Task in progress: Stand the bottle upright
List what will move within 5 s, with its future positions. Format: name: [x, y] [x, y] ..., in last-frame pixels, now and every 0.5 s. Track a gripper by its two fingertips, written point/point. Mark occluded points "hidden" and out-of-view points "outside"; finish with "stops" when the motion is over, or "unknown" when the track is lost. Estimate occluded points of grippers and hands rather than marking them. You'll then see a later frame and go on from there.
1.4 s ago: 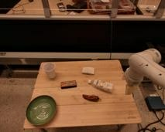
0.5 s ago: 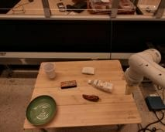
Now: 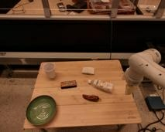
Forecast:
robot's right gripper: [126, 93]/[122, 78] [126, 93]/[122, 78] [126, 93]/[122, 78] [119, 86]/[116, 71] [110, 81]/[110, 67] [109, 82]/[110, 69] [109, 82]/[109, 69] [106, 84]/[107, 72] [103, 85]/[104, 73] [102, 86]/[102, 74] [103, 89]/[104, 78]

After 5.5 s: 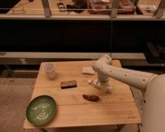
clear plastic bottle with white cap: [102, 86] [102, 86] [102, 86] [102, 86] [102, 86] [102, 86] [100, 87] [100, 84] [100, 80] [101, 77] [104, 83]
robot's right gripper: [102, 91]/[103, 79] [102, 90]/[103, 79] [102, 90]/[103, 79] [102, 90]/[103, 78] [100, 89]/[101, 79] [100, 87]/[100, 85] [98, 86]/[98, 85] [98, 83]/[98, 82] [98, 77]/[99, 76] [100, 76]/[100, 76] [102, 82]/[102, 81]

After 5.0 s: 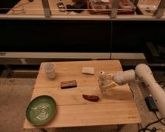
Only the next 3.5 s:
clear plastic bottle with white cap: [104, 83] [105, 85] [105, 85] [106, 85] [106, 84] [107, 85] [108, 85] [108, 86]
robot's right gripper: [102, 82]/[102, 81] [104, 84]/[104, 83] [105, 84]/[105, 83] [105, 88]/[104, 80] [106, 90]/[105, 78] [106, 91]/[105, 79] [108, 91]/[107, 79] [110, 91]/[108, 79]

